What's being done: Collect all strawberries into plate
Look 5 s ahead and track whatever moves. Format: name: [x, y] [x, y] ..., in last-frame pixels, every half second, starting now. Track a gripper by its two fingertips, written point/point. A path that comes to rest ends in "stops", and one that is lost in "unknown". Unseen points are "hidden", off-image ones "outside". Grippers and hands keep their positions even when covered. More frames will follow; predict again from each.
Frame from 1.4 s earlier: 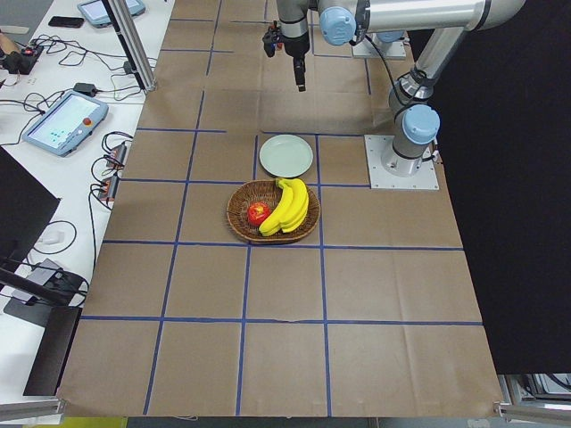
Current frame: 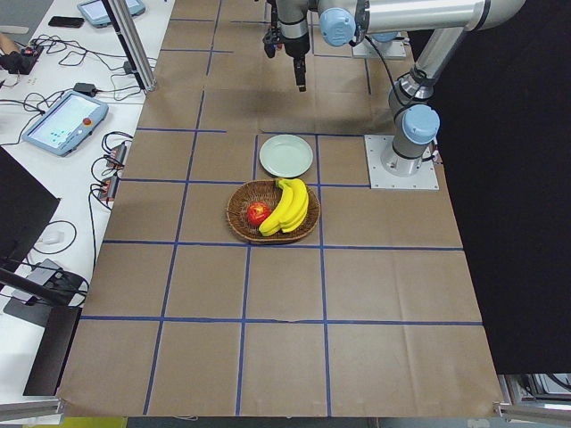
red strawberry: [278, 45] [278, 45] [278, 45] [278, 45] [278, 45] hidden hidden [267, 64] [266, 83] [265, 91] [264, 92]
robot's right gripper: [275, 34]/[277, 23] [273, 50]/[275, 39] [276, 51]/[278, 40] [279, 51]/[280, 41] [278, 49]/[279, 44] [276, 47]/[277, 43] [268, 43]/[269, 39] [268, 72]/[269, 67] [267, 92]/[268, 87] [261, 89]/[264, 80] [258, 62]/[263, 49]

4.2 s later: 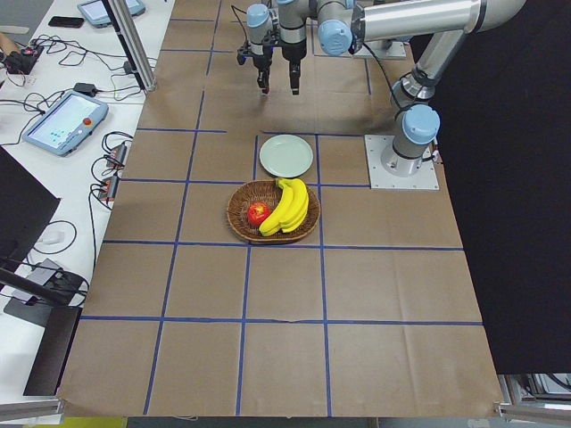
red strawberry: [265, 90] [264, 91] [264, 92] [264, 92] [264, 92] [264, 92] [264, 92] [264, 92] [265, 93] [269, 99] [276, 113]
robot's left gripper: [296, 95]/[297, 77] [300, 99]/[300, 81] [293, 100]/[293, 82] [273, 98]/[275, 82] [264, 94]/[265, 77] [262, 97]/[263, 81] [264, 99]/[265, 84] [266, 98]/[266, 87] [265, 95]/[265, 89] [266, 96]/[267, 91] [279, 119]/[281, 114]
robot's right gripper: [266, 93]/[267, 88] [258, 82]/[263, 70] [261, 47]/[264, 35] [276, 22]/[277, 11] [286, 18]/[286, 8] [300, 32]/[300, 22] [299, 36]/[299, 26] [297, 37]/[297, 29] [298, 36]/[297, 32] [298, 37]/[298, 33] [294, 32]/[294, 28]

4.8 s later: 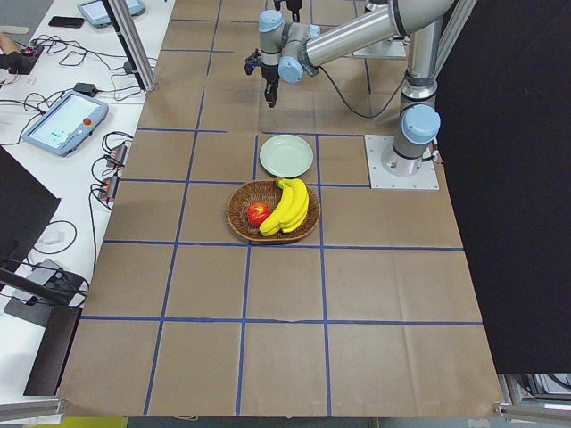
red strawberry: [271, 103] [280, 125] [290, 147] [292, 154] stops
red strawberry: hidden hidden [270, 42] [270, 59] [270, 80] [269, 88] [269, 88] hidden hidden [269, 88] [269, 88]
robot's left gripper: [272, 106]/[273, 101] [286, 132]/[289, 127] [292, 153]/[295, 147] [291, 159]/[296, 149] [290, 158]/[296, 143] [288, 151]/[294, 135] [287, 145]/[291, 127] [281, 128]/[283, 110] [270, 105]/[270, 87] [266, 95]/[265, 79] [268, 97]/[265, 81]
robot's right gripper: [297, 36]/[297, 32] [286, 27]/[286, 24] [270, 41]/[270, 37] [267, 75]/[268, 70] [267, 89]/[268, 85] [265, 89]/[267, 82] [258, 60]/[262, 48] [260, 30]/[262, 17] [268, 19]/[268, 8] [268, 31]/[269, 20] [270, 33]/[270, 23]

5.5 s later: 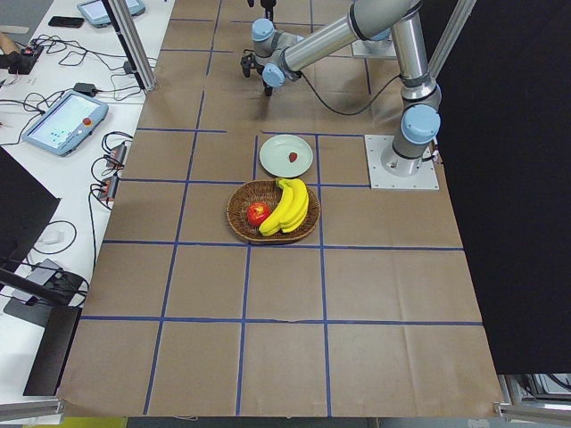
red strawberry: [269, 88] [268, 89] [274, 106] [284, 133] [293, 145] [298, 149] [302, 152] stops
red strawberry: [272, 28] hidden hidden [269, 60] [268, 74] [267, 85] stops
robot's left gripper: [269, 96]/[267, 85] [267, 92]/[267, 86] [271, 104]/[272, 99] [284, 138]/[287, 133] [287, 153]/[291, 146] [284, 151]/[291, 137] [283, 139]/[288, 123] [277, 109]/[278, 93] [267, 90]/[270, 75] [261, 92]/[267, 78] [265, 93]/[270, 80]
robot's right gripper: [271, 32]/[272, 28] [269, 24]/[269, 20] [264, 27]/[265, 22] [266, 55]/[267, 51] [266, 82]/[268, 78] [265, 90]/[266, 84] [253, 70]/[258, 57] [256, 17]/[260, 6] outside outside outside

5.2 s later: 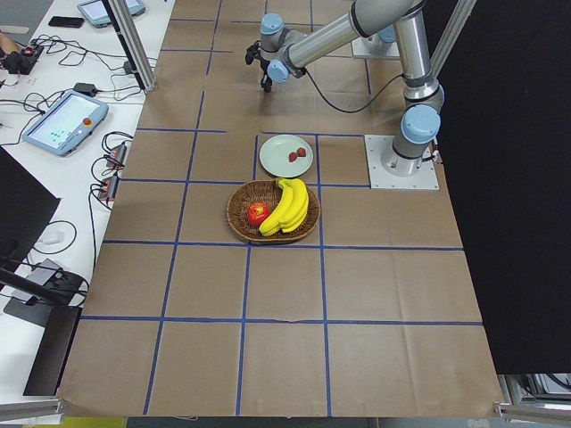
red strawberry: [266, 88] [269, 97] [275, 117] [281, 137] [281, 151] [283, 157] stops
robot's left gripper: [266, 92]/[270, 84] [263, 87]/[265, 82] [265, 104]/[268, 99] [282, 140]/[285, 135] [283, 148]/[287, 141] [278, 145]/[286, 131] [276, 111]/[280, 95] [284, 72]/[286, 55] [293, 64]/[293, 46] [296, 66]/[295, 49] [297, 67]/[296, 49]

